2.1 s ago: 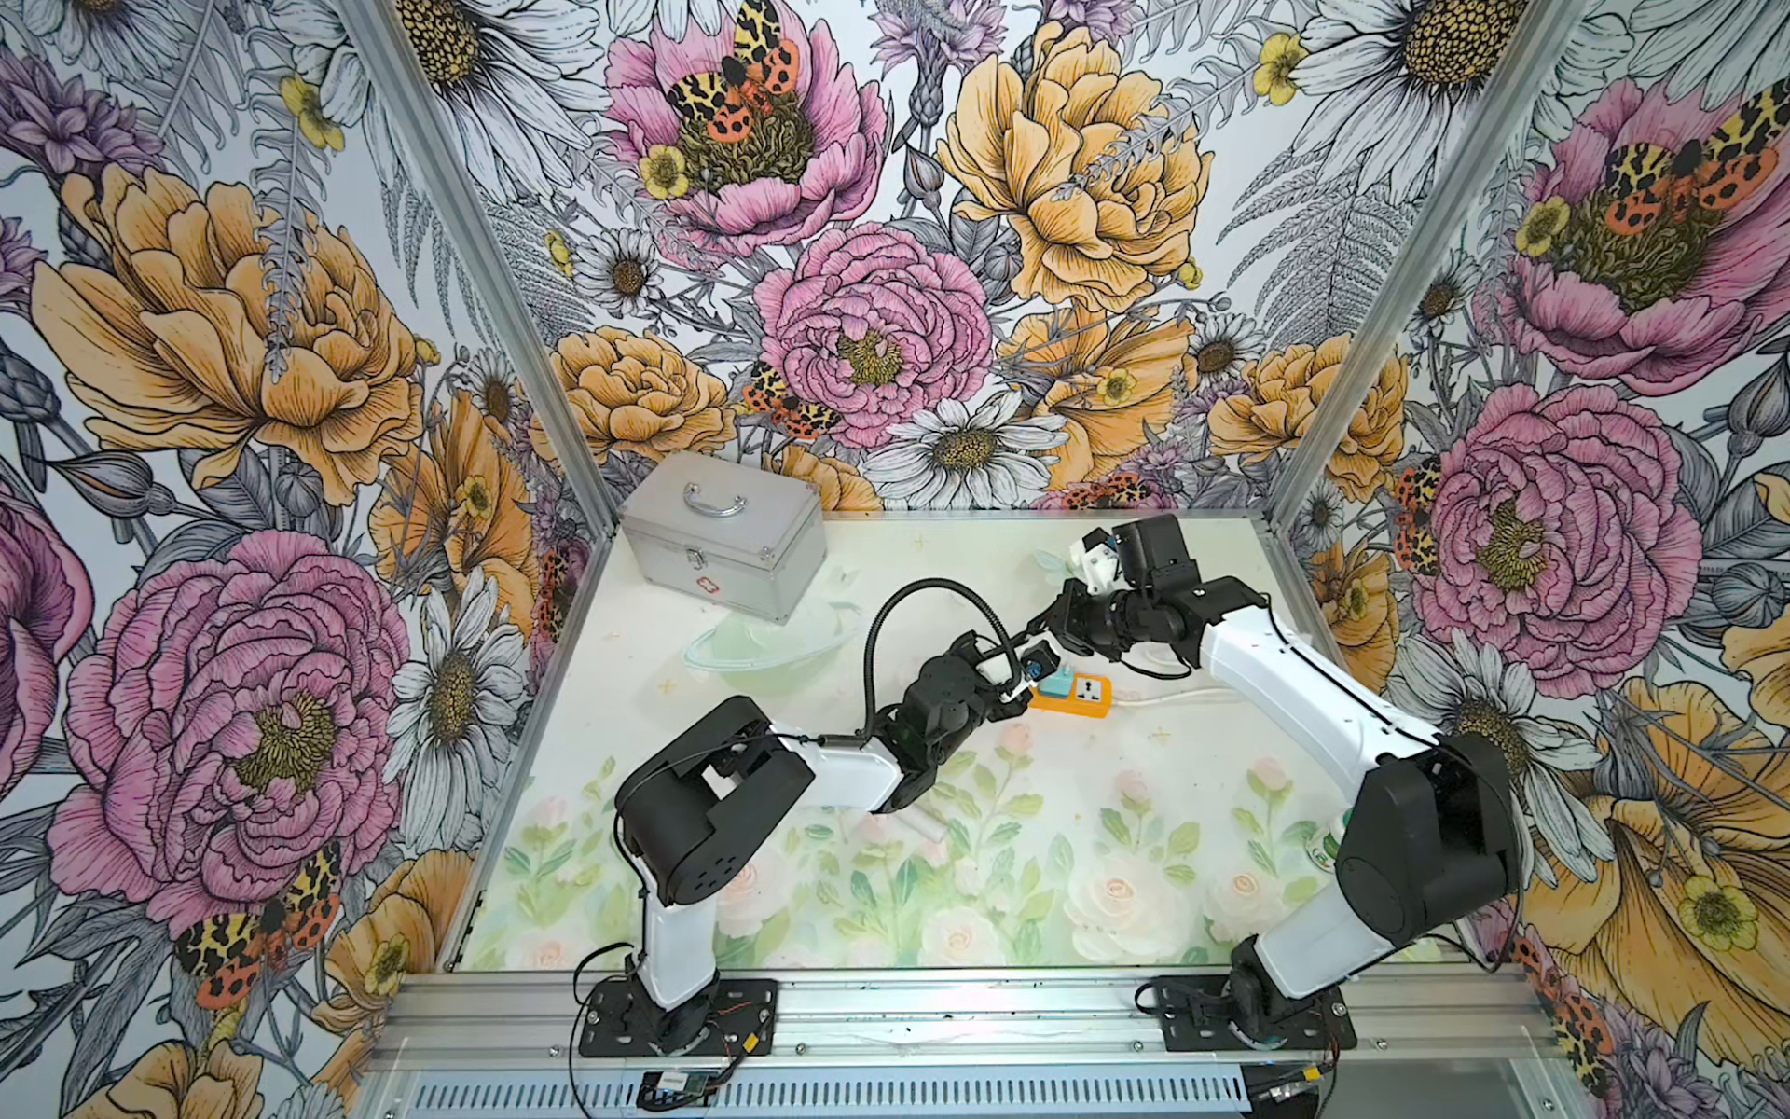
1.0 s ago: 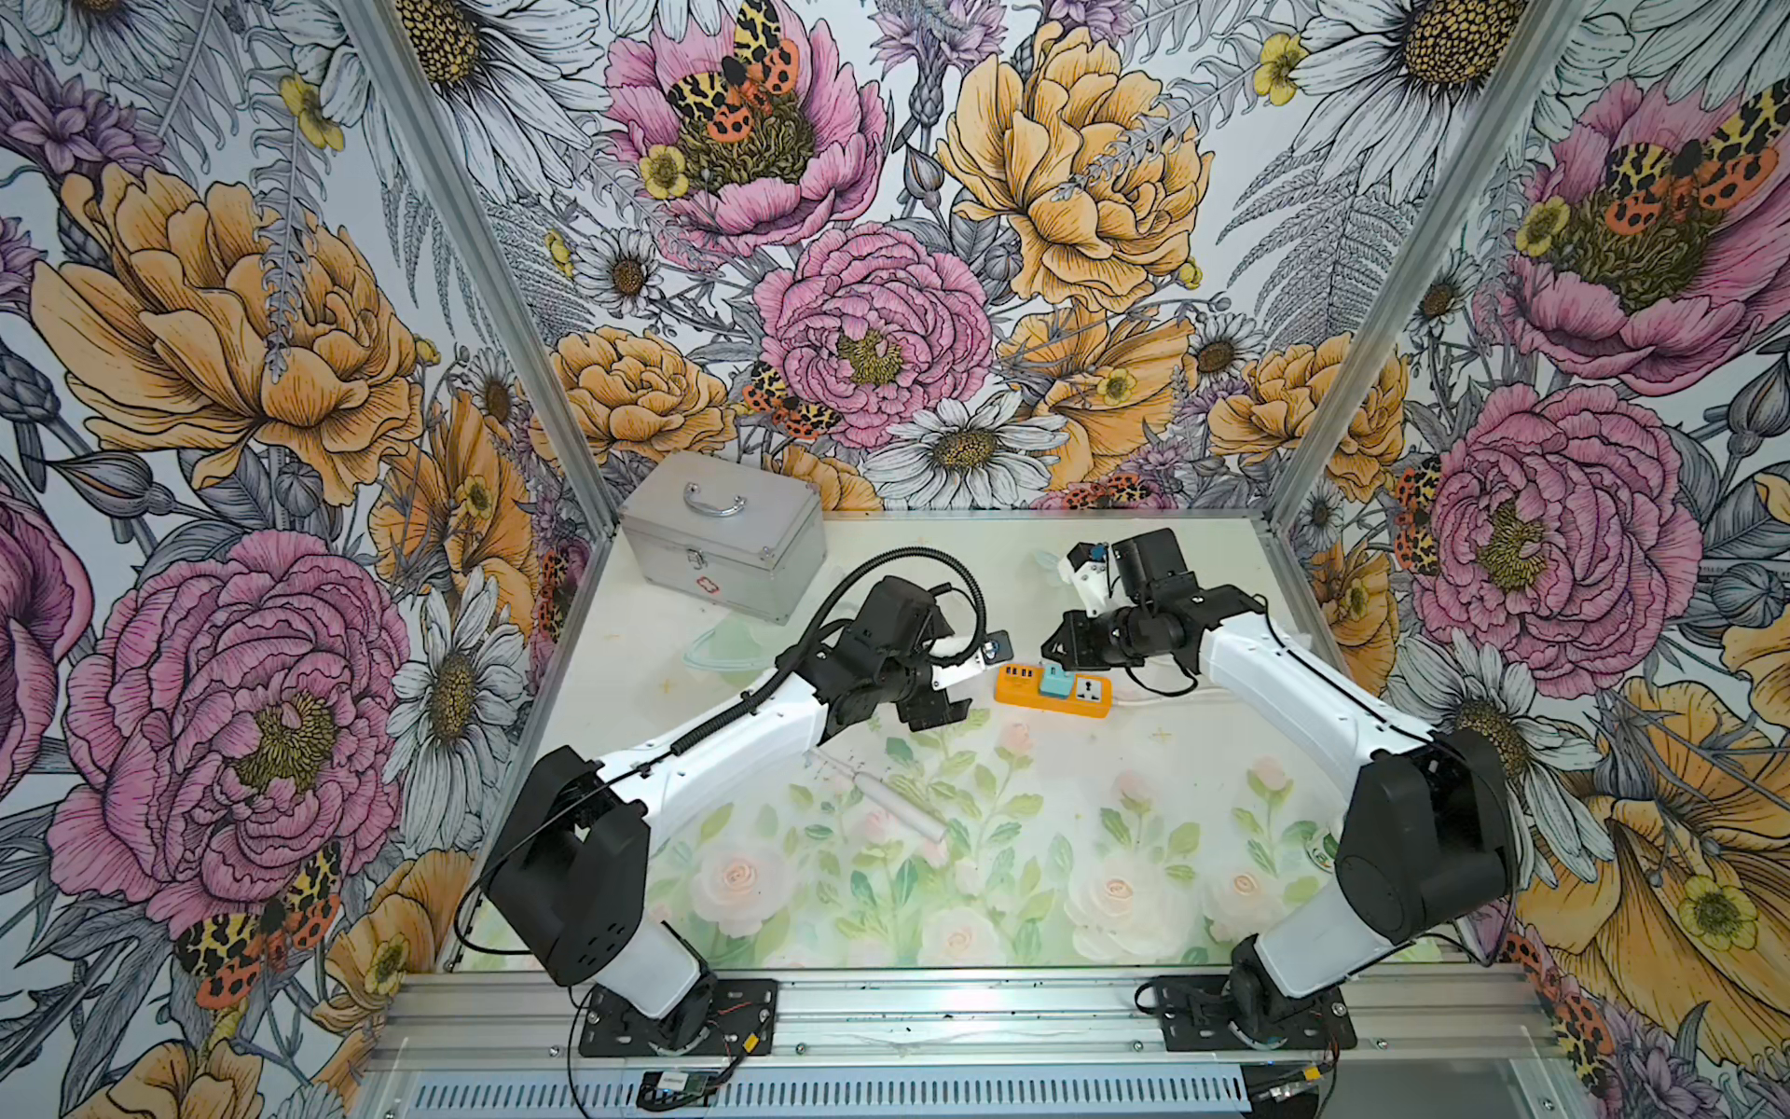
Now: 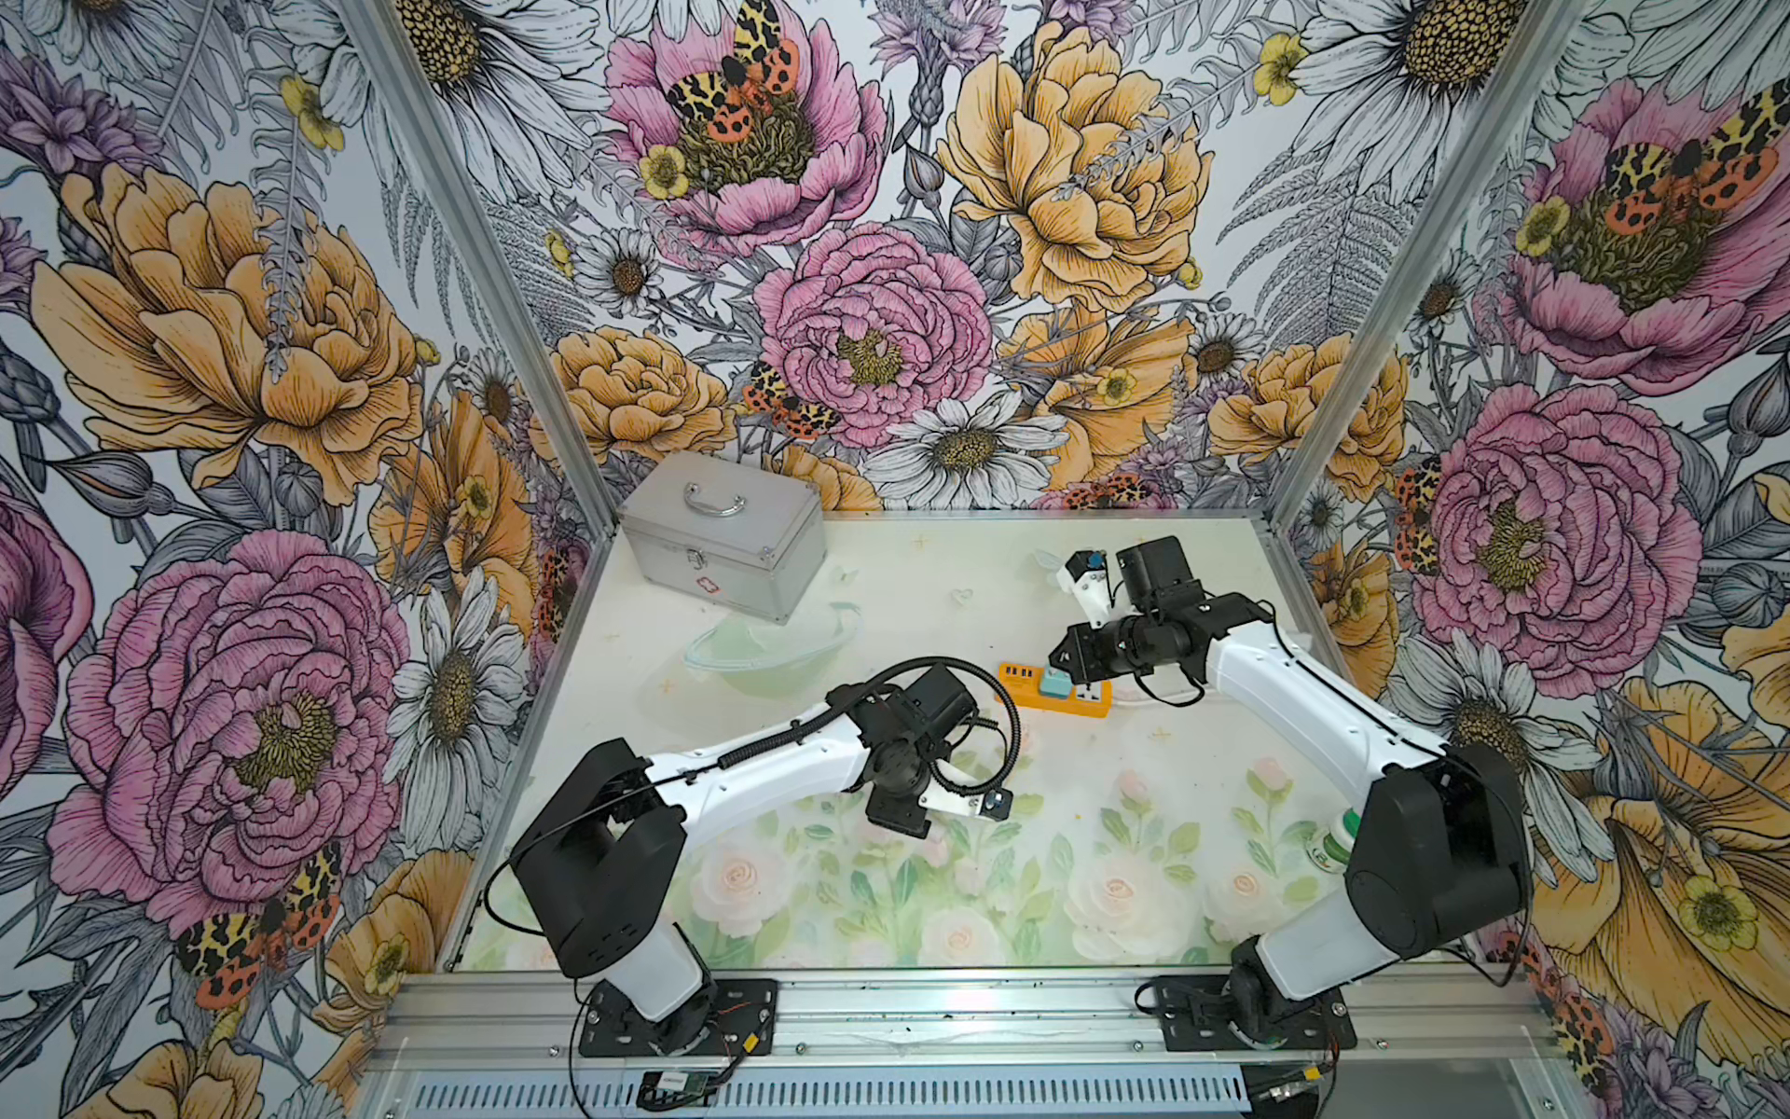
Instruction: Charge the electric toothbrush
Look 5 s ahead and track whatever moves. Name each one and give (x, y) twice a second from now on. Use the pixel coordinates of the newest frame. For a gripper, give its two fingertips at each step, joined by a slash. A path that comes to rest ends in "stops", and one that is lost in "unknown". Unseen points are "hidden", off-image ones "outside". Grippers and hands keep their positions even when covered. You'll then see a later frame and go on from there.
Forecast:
white electric toothbrush: (887, 797) (887, 797) (887, 797) (887, 797) (891, 797) (933, 746) (957, 722) (957, 699) stops
robot's left gripper: (932, 776)/(916, 825) (924, 796)/(910, 837) (924, 801)/(916, 828) (923, 805)/(917, 828) (925, 803)/(922, 820) (985, 704)/(987, 723) (1014, 666)/(1020, 683) (1016, 642)/(1022, 657) stops

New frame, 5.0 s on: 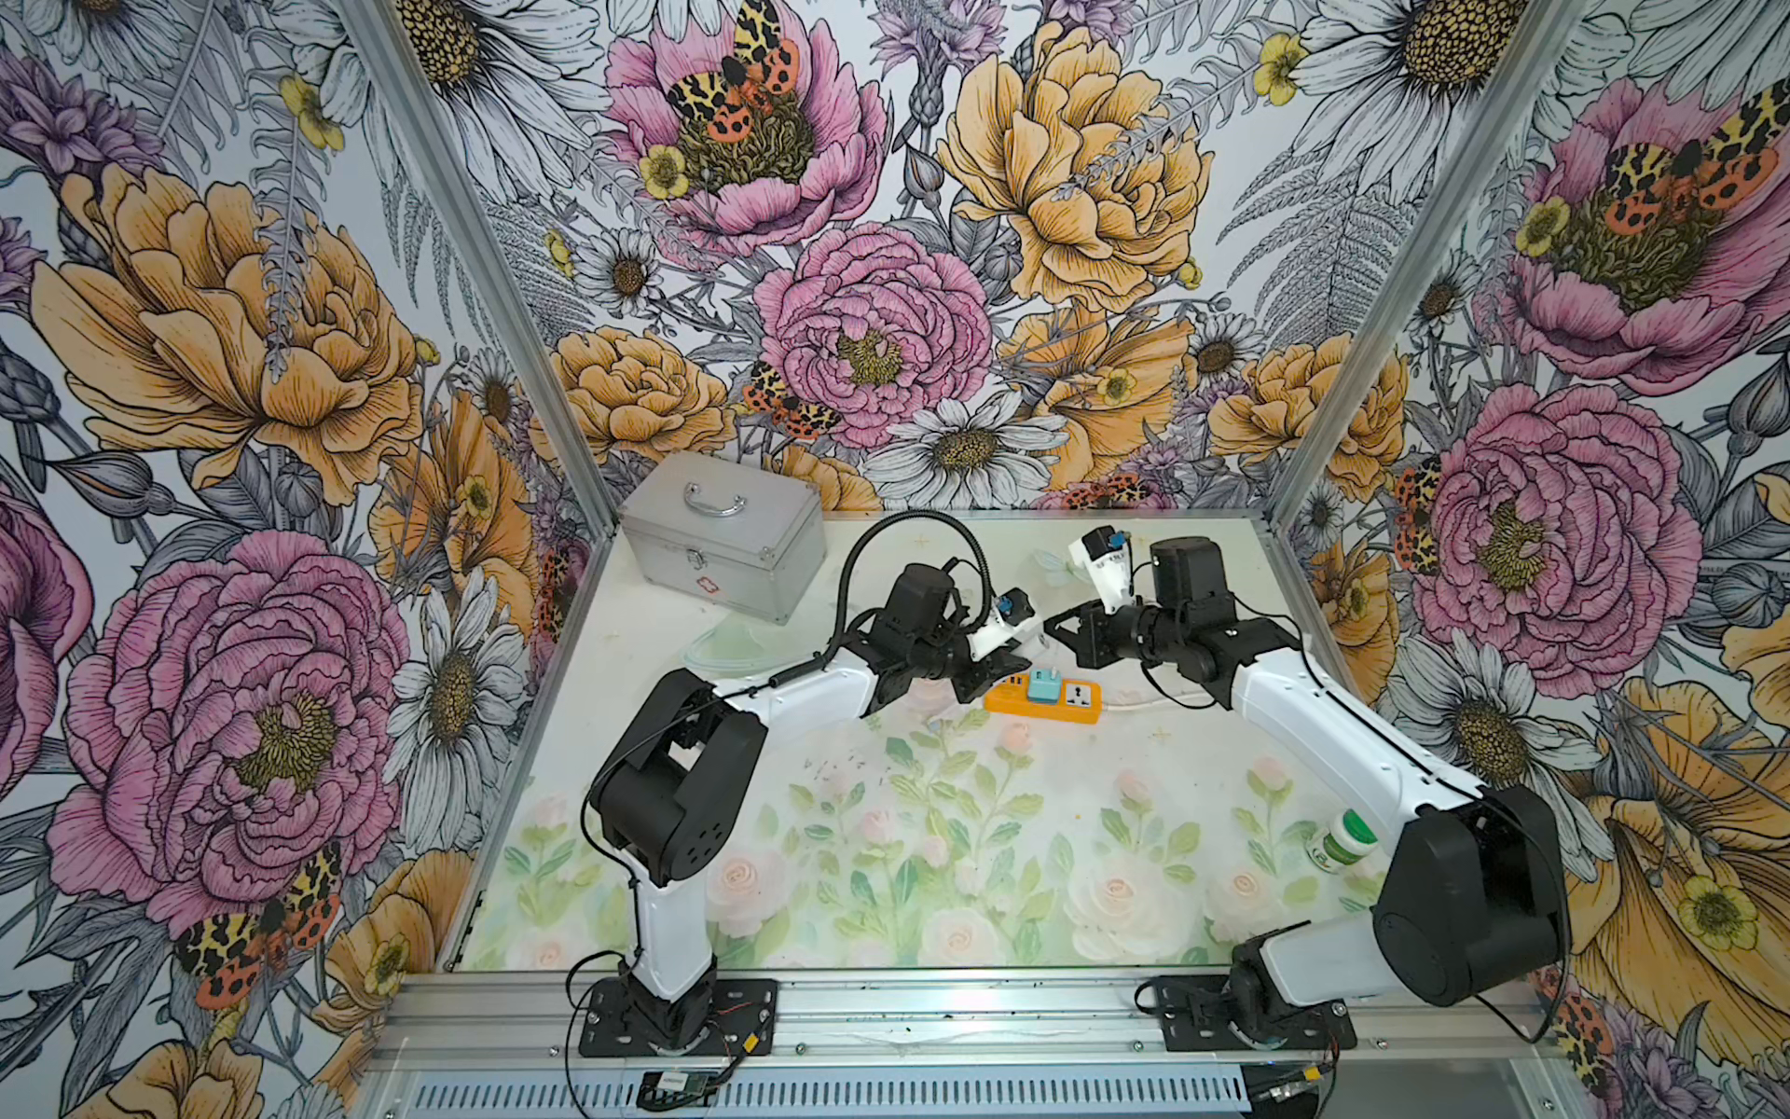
white electric toothbrush: (971, 697) (971, 691) (971, 685) (978, 681) (976, 668) (976, 663) (976, 658) (983, 653) (983, 647) stops
robot's left gripper: (1022, 650)/(1028, 665) (1022, 644)/(1028, 659) (1024, 636)/(1030, 651) (1026, 634)/(1033, 649) (1031, 621)/(1035, 638) (1034, 619)/(1037, 636) (1035, 617)/(1040, 632) (1036, 612)/(1042, 626) (1027, 608)/(1034, 622) (1034, 599)/(1041, 613) (1043, 610)/(1047, 626)
robot's right gripper: (1046, 625)/(1048, 624) (1048, 620)/(1050, 619) (1048, 613)/(1050, 613) (1048, 611)/(1050, 611) (1055, 608)/(1057, 607) (1055, 606)/(1057, 605) (1053, 600)/(1056, 599) (1051, 592)/(1053, 592) (1041, 590)/(1044, 590) (1040, 585)/(1047, 583) (1033, 612)/(1072, 604)

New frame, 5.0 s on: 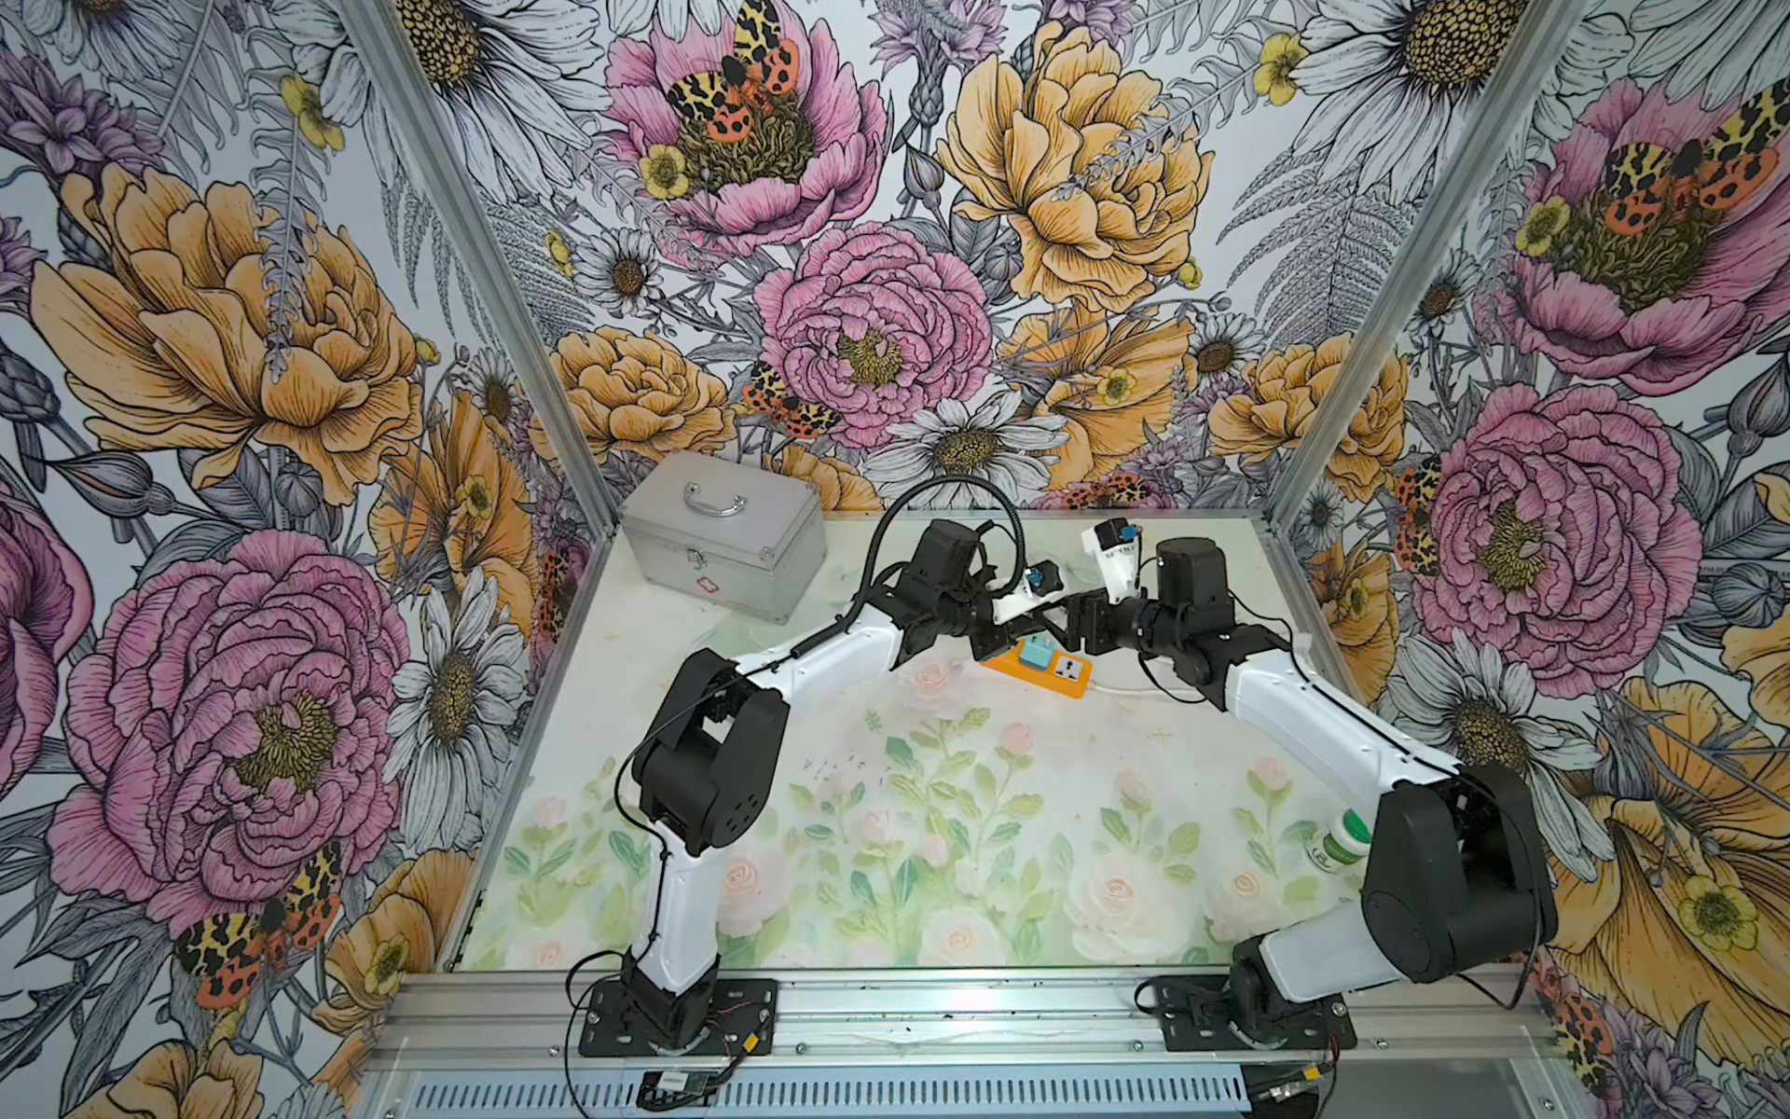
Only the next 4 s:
white electric toothbrush: (996, 641) (993, 641) (975, 677) (960, 714) stops
robot's left gripper: (1043, 611)/(1047, 626) (1042, 605)/(1044, 621) (1006, 653)/(1008, 668) (1014, 703)/(1013, 719) (1014, 697)/(1013, 736) (997, 639)/(1011, 710) (780, 621)/(846, 654) (672, 665)/(745, 665) (684, 658)/(753, 655)
robot's right gripper: (1032, 612)/(1067, 604) (1033, 633)/(1077, 624) (1098, 621)/(1153, 617) (1107, 620)/(1166, 624) (1106, 622)/(1165, 626) (1131, 621)/(1200, 625) (1150, 658)/(1219, 660) (1162, 653)/(1233, 657) (1163, 652)/(1234, 657)

